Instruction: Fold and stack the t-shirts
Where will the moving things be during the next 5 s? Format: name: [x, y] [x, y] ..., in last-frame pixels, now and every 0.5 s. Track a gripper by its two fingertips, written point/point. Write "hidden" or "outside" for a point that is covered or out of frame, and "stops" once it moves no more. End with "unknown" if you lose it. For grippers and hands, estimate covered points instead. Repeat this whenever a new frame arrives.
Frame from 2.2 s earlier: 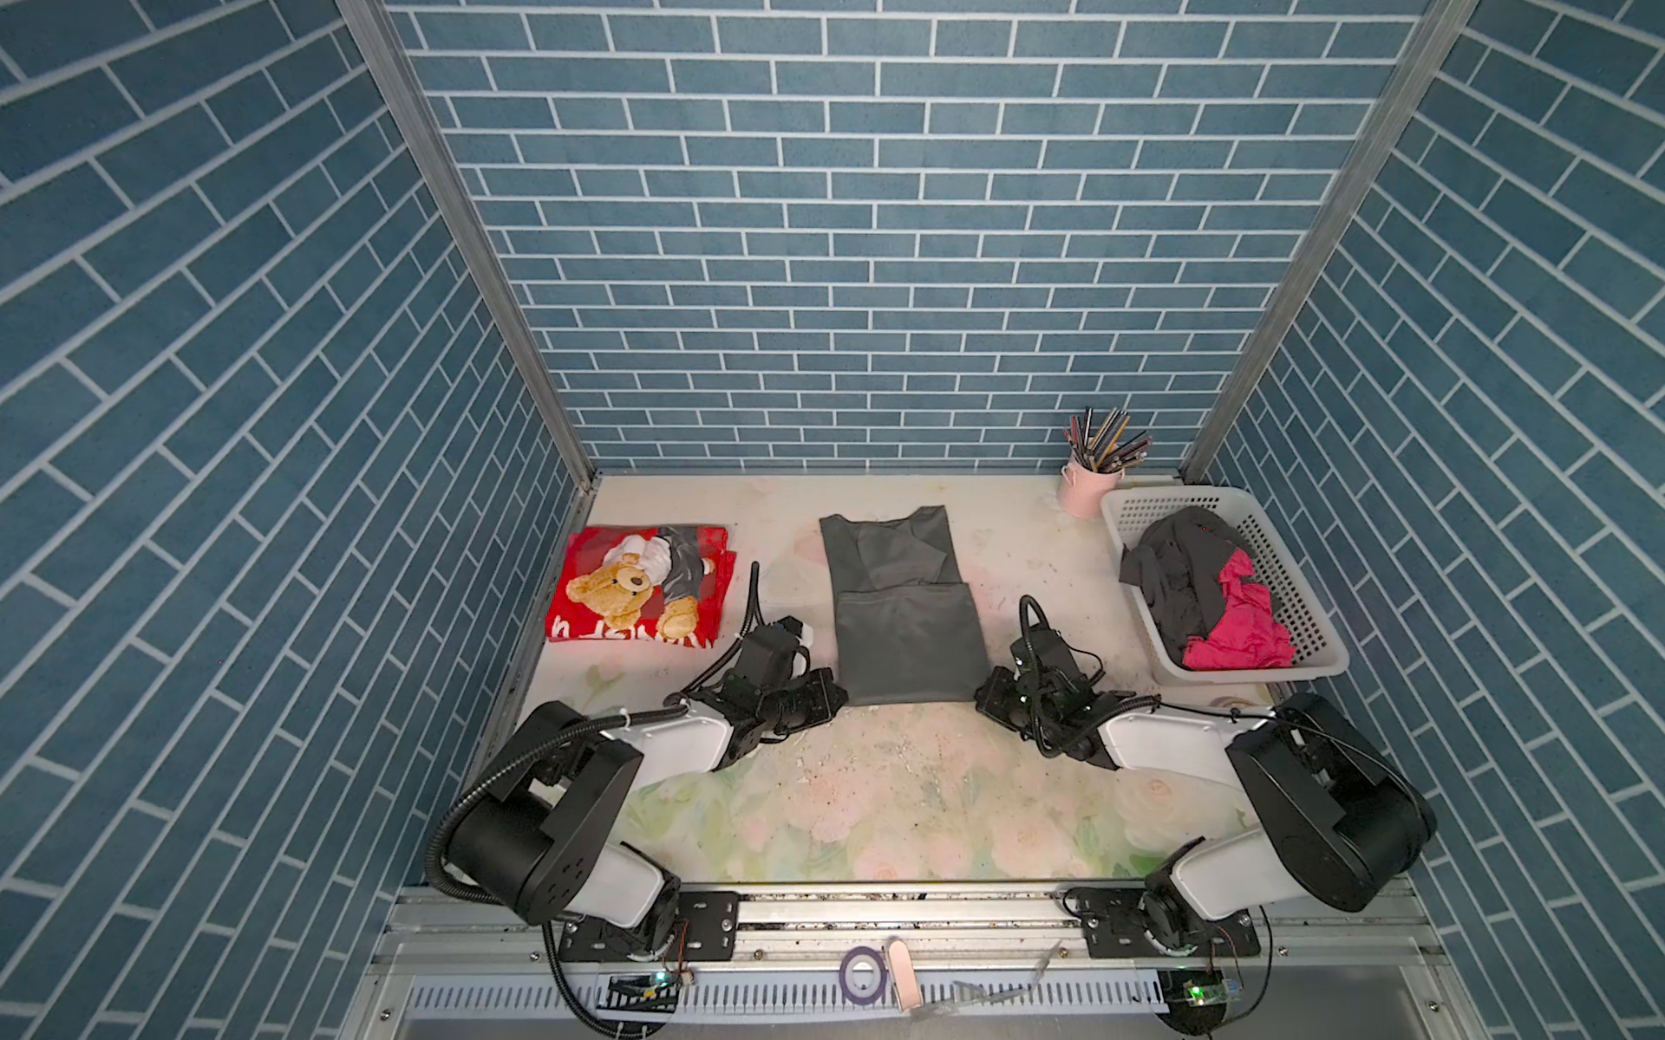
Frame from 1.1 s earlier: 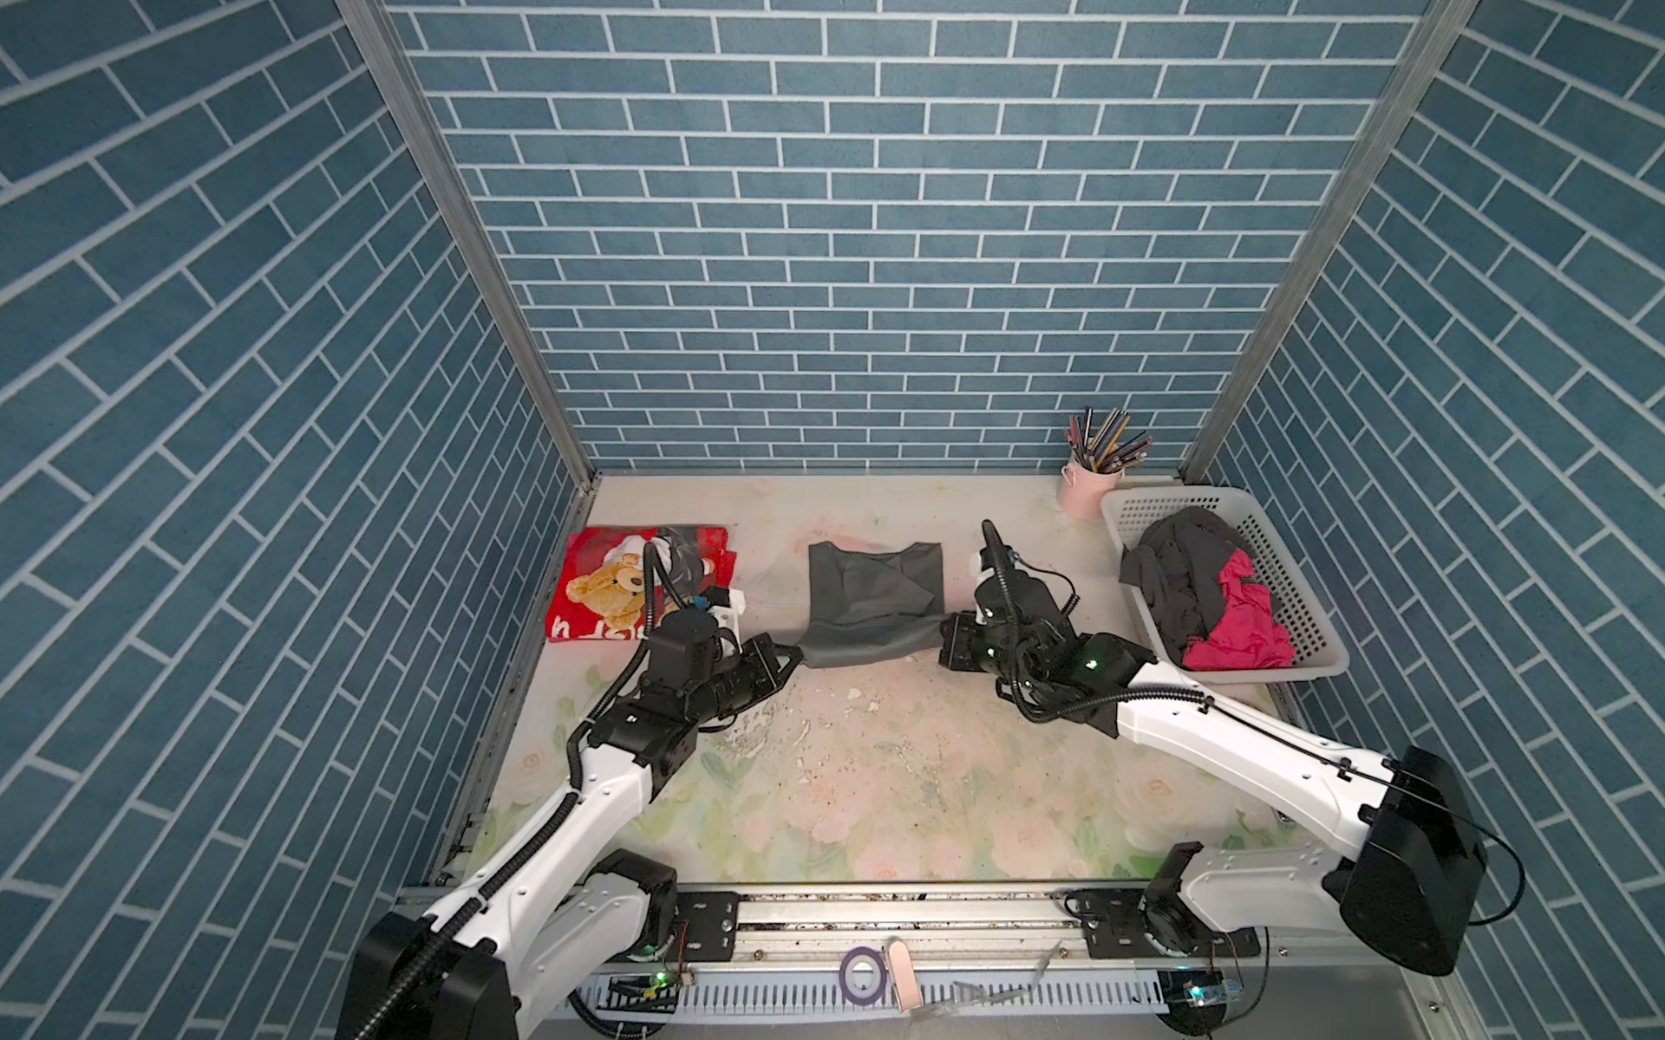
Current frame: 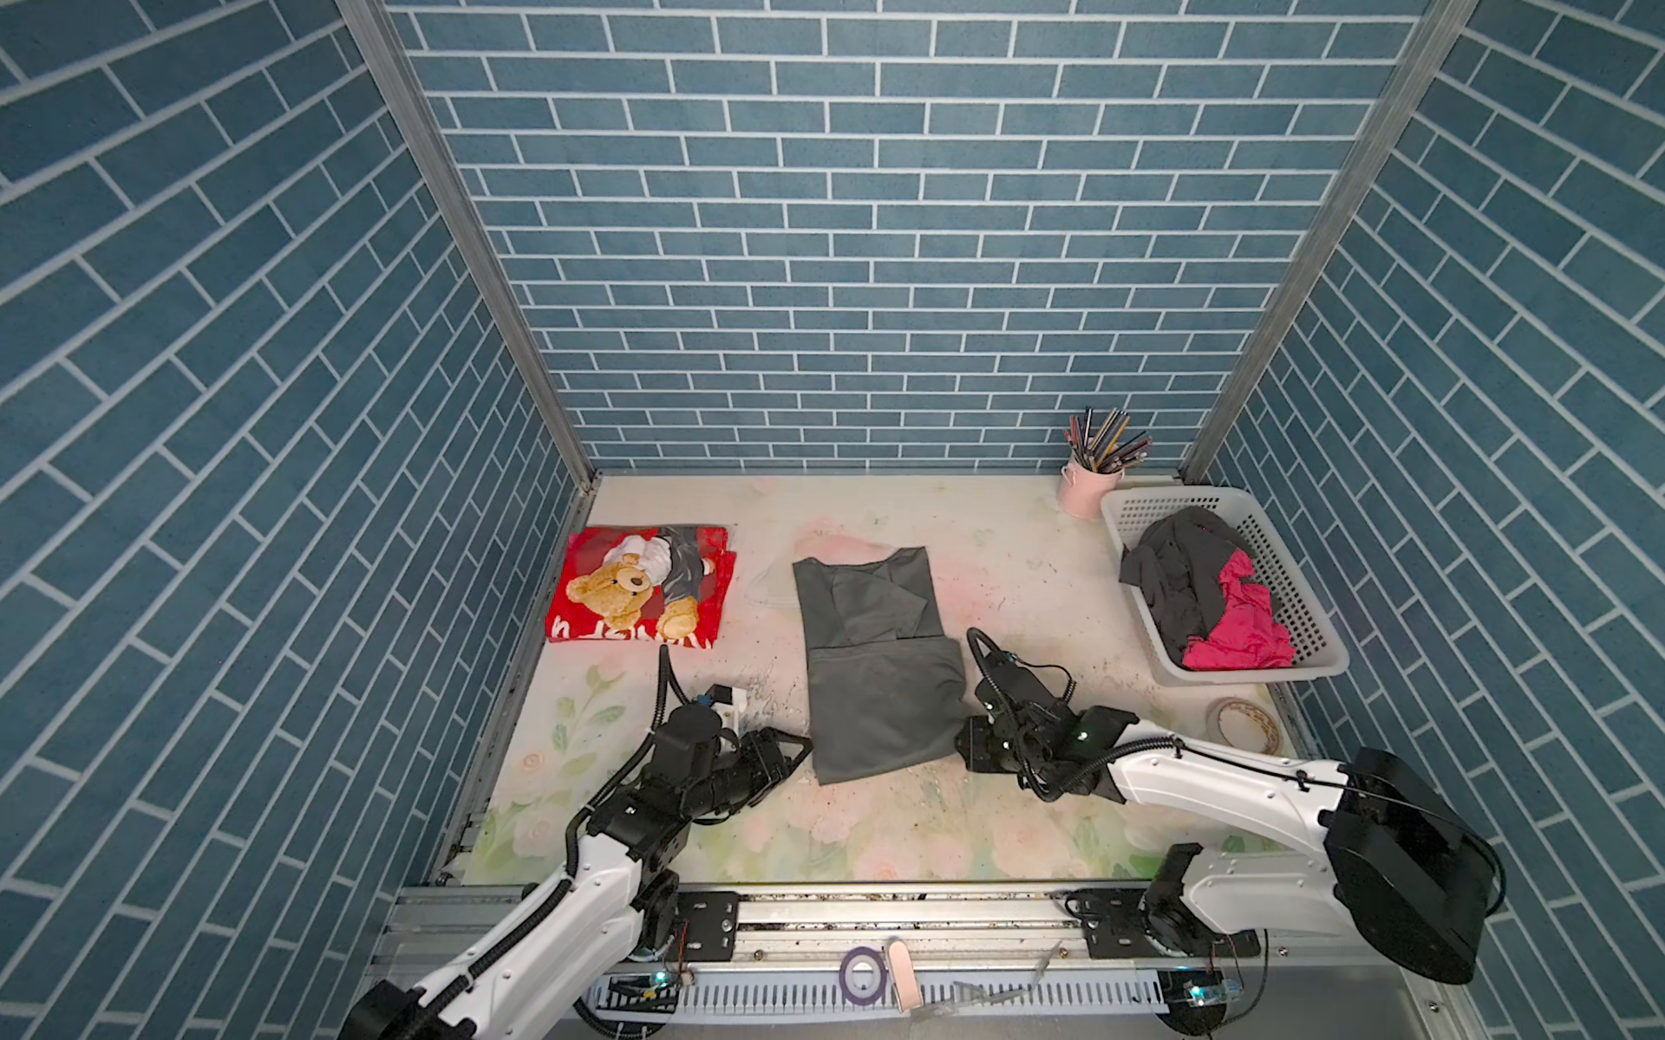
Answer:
robot's left gripper: [795, 762]/[813, 746] [790, 693]/[827, 678] [796, 679]/[830, 667] [792, 668]/[828, 654] [802, 666]/[834, 654] [805, 666]/[835, 655] [822, 660]/[827, 658] [820, 647]/[822, 647] [812, 661]/[813, 660] [808, 660]/[809, 660] [786, 658]/[825, 640]
robot's right gripper: [956, 743]/[970, 744] [966, 653]/[1012, 662] [949, 648]/[973, 652] [943, 642]/[950, 642] [942, 641]/[959, 642] [941, 645]/[962, 647] [949, 648]/[949, 648] [934, 631]/[934, 631] [930, 624]/[930, 624] [925, 626]/[935, 625] [931, 597]/[968, 595]

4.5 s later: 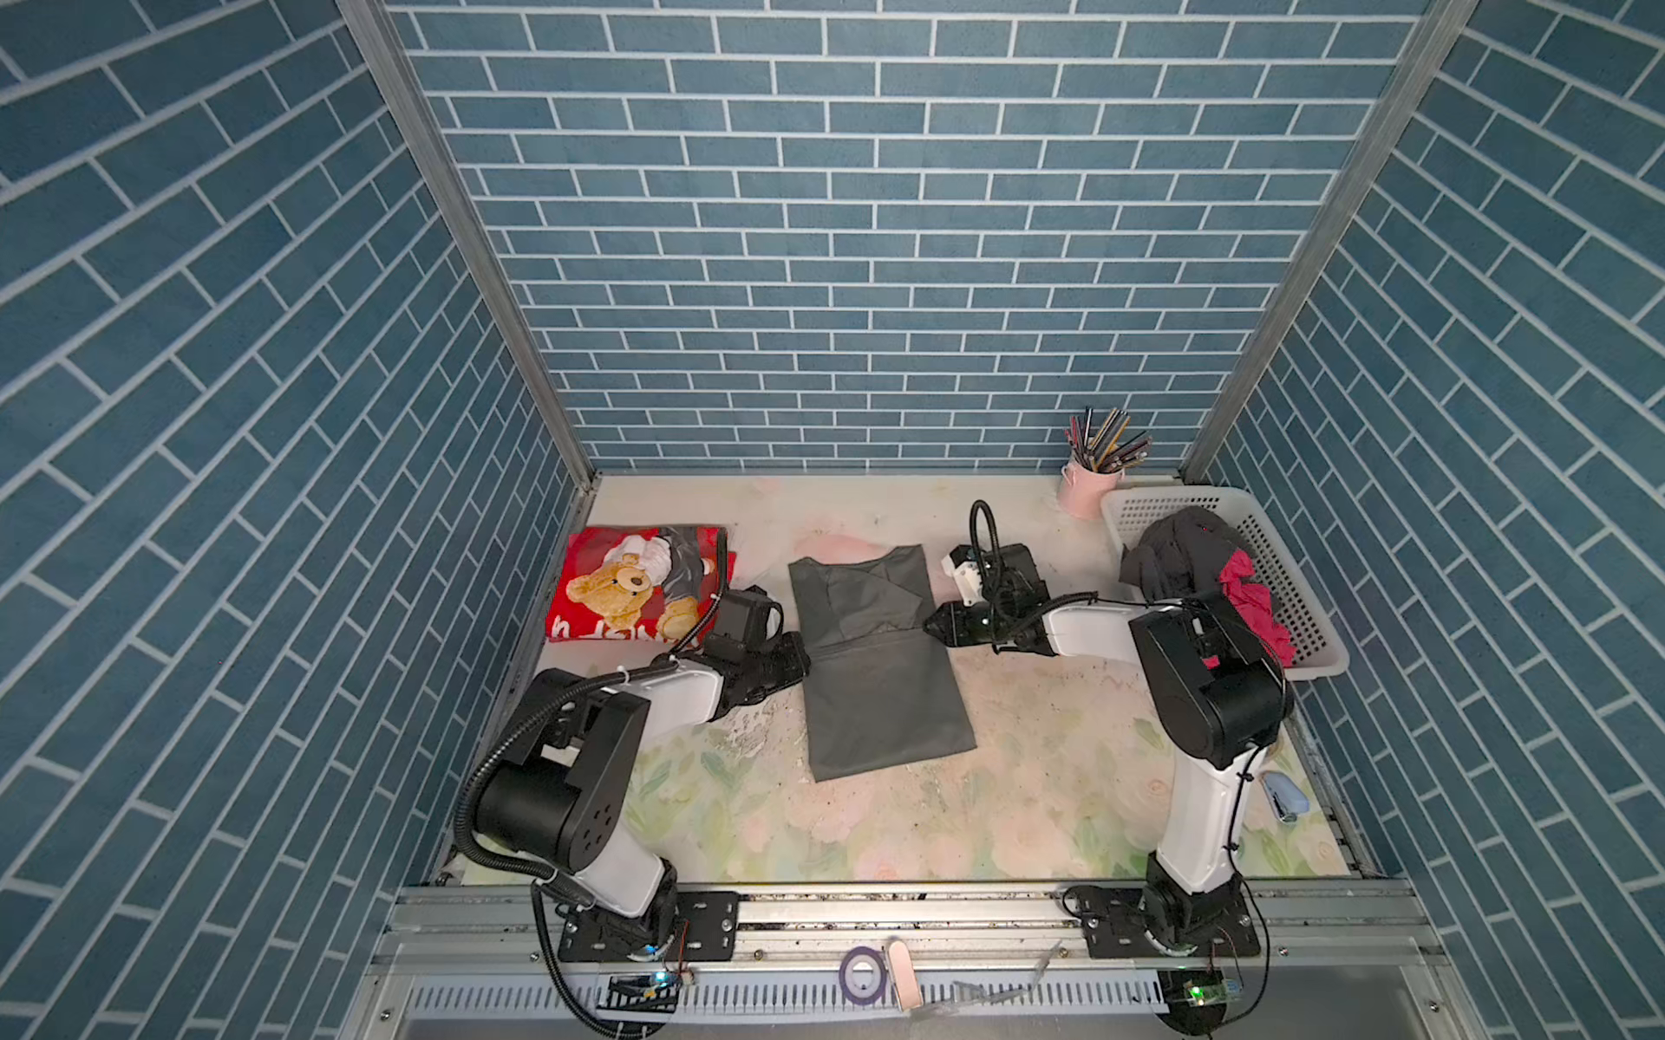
grey t-shirt: [877, 666] [877, 666] [877, 666] [877, 666] [877, 666] [877, 666] [873, 649] [870, 633] [866, 616] [864, 606] [860, 597]
robot's left gripper: [808, 660]/[809, 660] [786, 658]/[825, 640] [784, 703]/[825, 683] [787, 730]/[825, 707] [802, 765]/[840, 739] [818, 768]/[847, 749] [823, 780]/[843, 773] [833, 780]/[835, 780] [827, 661]/[828, 661] [805, 591]/[806, 590] [790, 579]/[792, 577]
robot's right gripper: [925, 626]/[935, 625] [931, 597]/[968, 595] [985, 725]/[1022, 733] [954, 742]/[985, 756] [960, 746]/[961, 746] [962, 743]/[962, 743] [960, 734]/[960, 734] [966, 730]/[967, 730] [947, 622]/[948, 622] [925, 559]/[925, 559] [900, 540]/[900, 540]

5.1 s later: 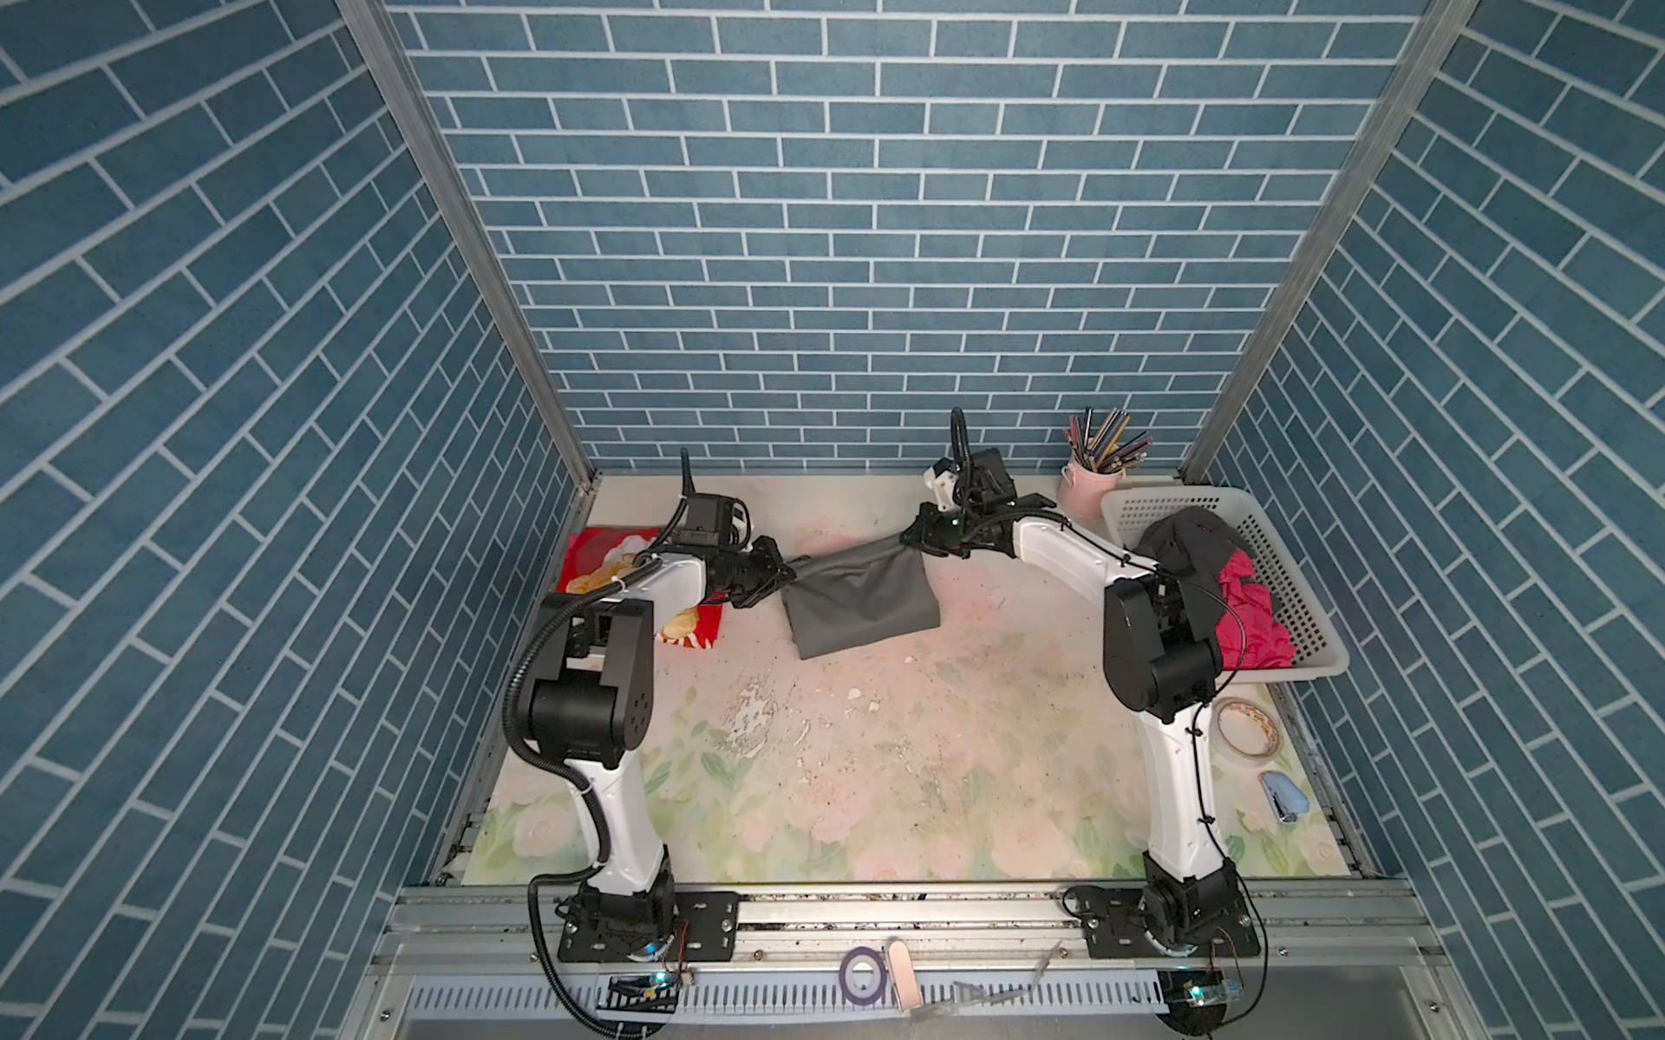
grey t-shirt: [858, 595] [861, 593] [861, 593] [859, 591] [858, 590] [861, 589] [844, 586] [796, 581] [717, 571] [676, 567] [655, 568]
robot's left gripper: [792, 573]/[793, 572] [785, 568]/[807, 547] [784, 560]/[814, 532] [818, 625]/[844, 596] [784, 567]/[825, 549] [790, 617]/[832, 605] [816, 598]/[818, 599] [755, 544]/[758, 546] [692, 539]/[694, 540] [630, 532]/[633, 533] [593, 542]/[596, 542]
robot's right gripper: [902, 538]/[902, 538] [893, 530]/[907, 536] [900, 536]/[934, 548] [891, 617]/[924, 632] [907, 592]/[944, 604] [917, 595]/[956, 605] [936, 596]/[975, 607] [932, 604]/[972, 613] [912, 611]/[952, 617] [887, 614]/[929, 619] [883, 612]/[927, 617]

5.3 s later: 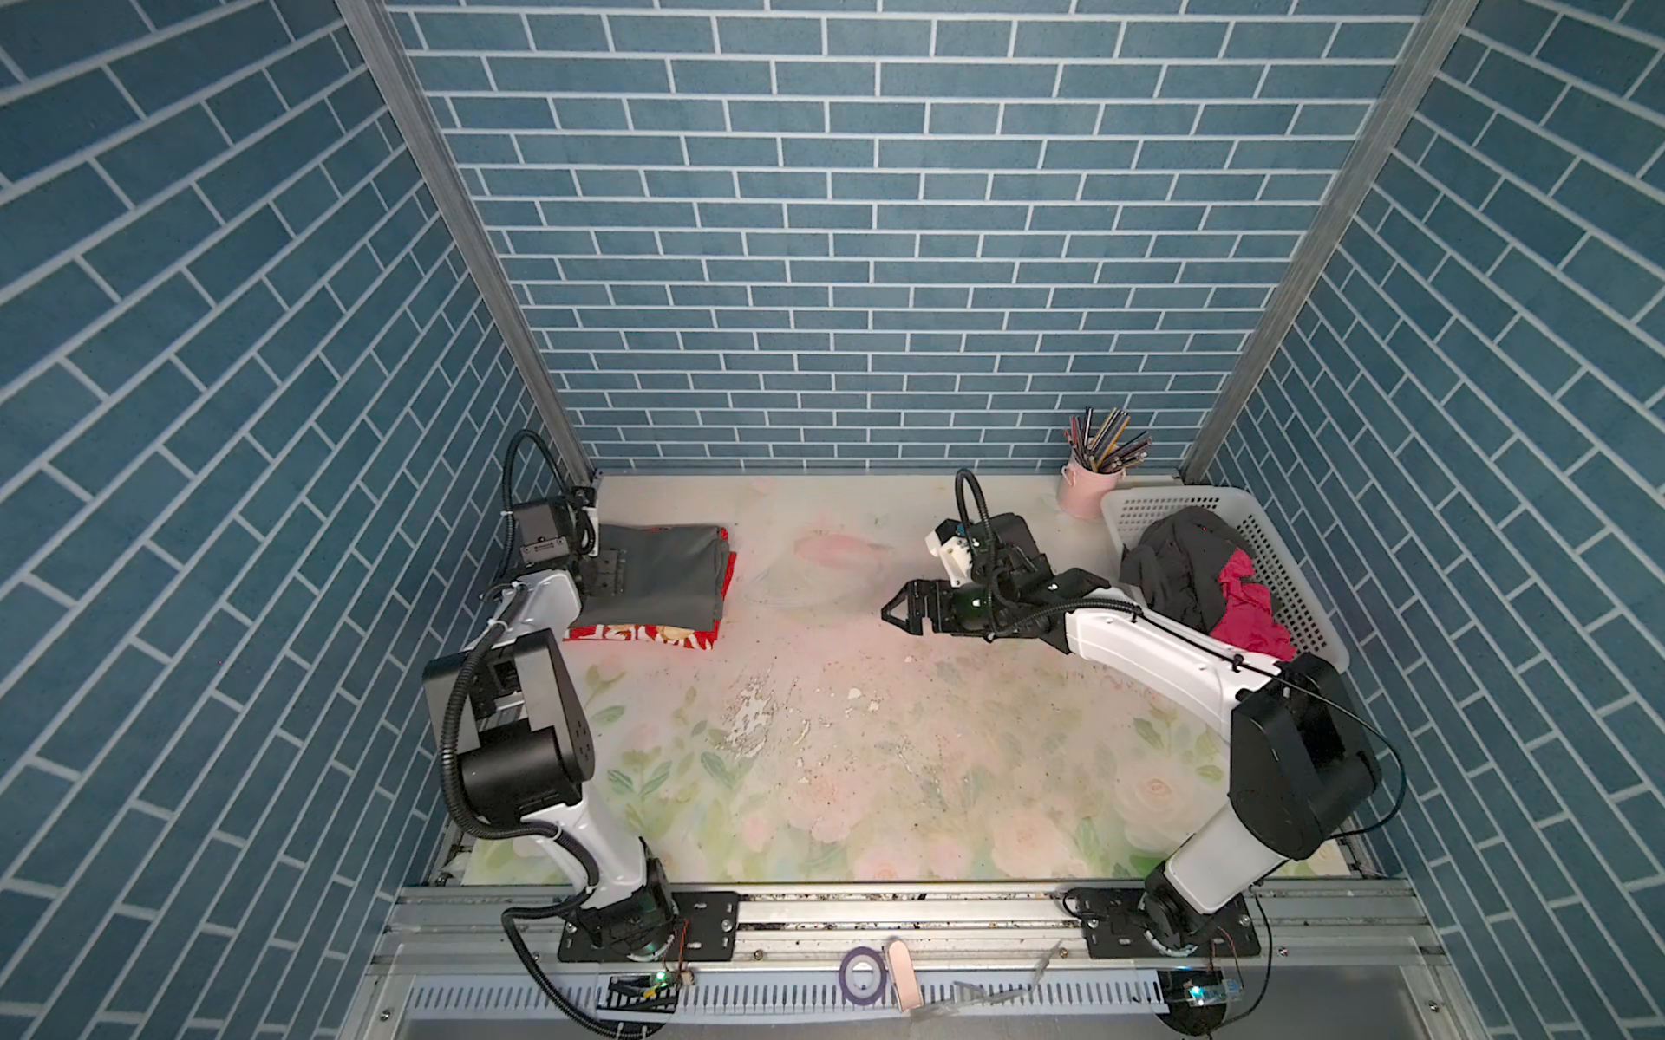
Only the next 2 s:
robot's left gripper: [564, 561]/[611, 563] [521, 539]/[585, 521] [630, 647]/[686, 633] [648, 608]/[704, 605] [659, 610]/[714, 610]
robot's right gripper: [883, 613]/[927, 619] [1066, 593]/[1124, 611] [1119, 628]/[1186, 644] [1118, 613]/[1187, 622] [1126, 595]/[1192, 608]

